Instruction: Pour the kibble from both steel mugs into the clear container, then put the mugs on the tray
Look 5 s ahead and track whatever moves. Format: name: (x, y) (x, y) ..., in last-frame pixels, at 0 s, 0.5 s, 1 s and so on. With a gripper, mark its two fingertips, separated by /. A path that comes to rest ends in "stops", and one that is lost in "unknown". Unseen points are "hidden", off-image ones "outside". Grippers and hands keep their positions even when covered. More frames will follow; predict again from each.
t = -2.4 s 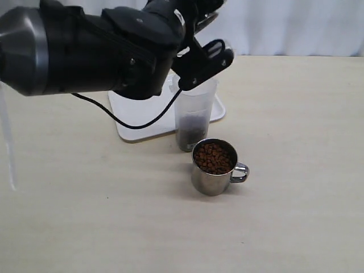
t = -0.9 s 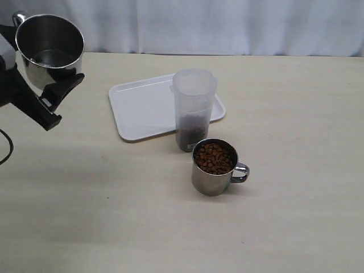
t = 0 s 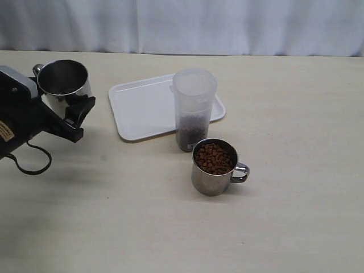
empty steel mug: (64, 88) (56, 106) (70, 115) (72, 118) (69, 122) (65, 126) stops
robot's left gripper: (67, 81)/(93, 98) (58, 101)/(82, 113) (71, 111)/(92, 124) (75, 117)/(95, 131) (70, 120)/(93, 135) (57, 124)/(80, 141) (49, 120)/(73, 138) (43, 111)/(69, 131) (37, 87)/(68, 106) (14, 41)/(50, 64) (4, 65)/(4, 65)

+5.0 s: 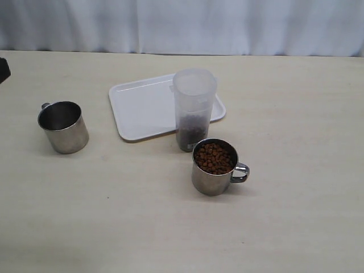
robot's left gripper: (4, 65)/(4, 65) outside outside outside outside outside outside outside outside stops

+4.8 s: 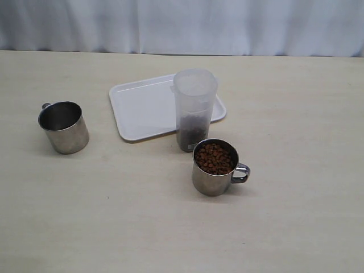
robot's right gripper: outside outside outside outside (306, 138)/(308, 137) (206, 208)/(220, 199) (201, 199)/(235, 185) (200, 194)/(235, 181) (202, 195)/(236, 180) (202, 195)/(236, 180) (204, 204)/(237, 185)

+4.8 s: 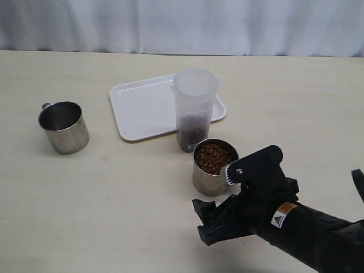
robot's right gripper: (202, 203)/(236, 184) (199, 198)/(233, 179) (197, 196)/(231, 179) (196, 190)/(229, 173) (202, 190)/(233, 170) (201, 192)/(232, 173) (198, 191)/(230, 173) (195, 187)/(227, 170) (195, 188)/(226, 170) (200, 182)/(232, 167) (195, 177)/(227, 160)

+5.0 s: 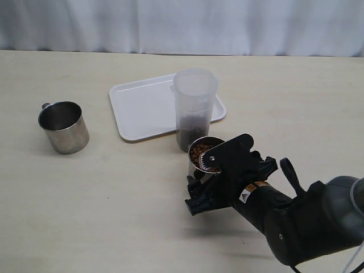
steel mug with kibble: (210, 164) (210, 164) (209, 164) (219, 165) (229, 164) (237, 157) (246, 151) (248, 145) (247, 138) stops
robot's right gripper: (195, 177)/(227, 160) (192, 177)/(223, 159) (194, 176)/(221, 160) (206, 175)/(234, 161) (214, 175)/(244, 163) (234, 163)/(263, 151) (233, 163)/(261, 150) (239, 158)/(267, 145) (232, 145)/(260, 135) (231, 147)/(259, 138) (231, 148)/(263, 140)

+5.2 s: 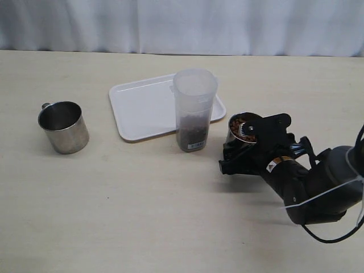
steel mug with kibble: (247, 138) (249, 137) (256, 135) (261, 134) (272, 112) (280, 75) (261, 49) (237, 26) (255, 22) stops
robot's right gripper: (231, 146)/(263, 138) (232, 145)/(263, 136) (239, 135)/(271, 131) (239, 135)/(272, 131) (255, 119)/(287, 112) (255, 88)/(290, 72) (245, 78)/(279, 60) (218, 51)/(245, 20) (244, 44)/(272, 12) (244, 46)/(273, 16) (242, 47)/(271, 17)

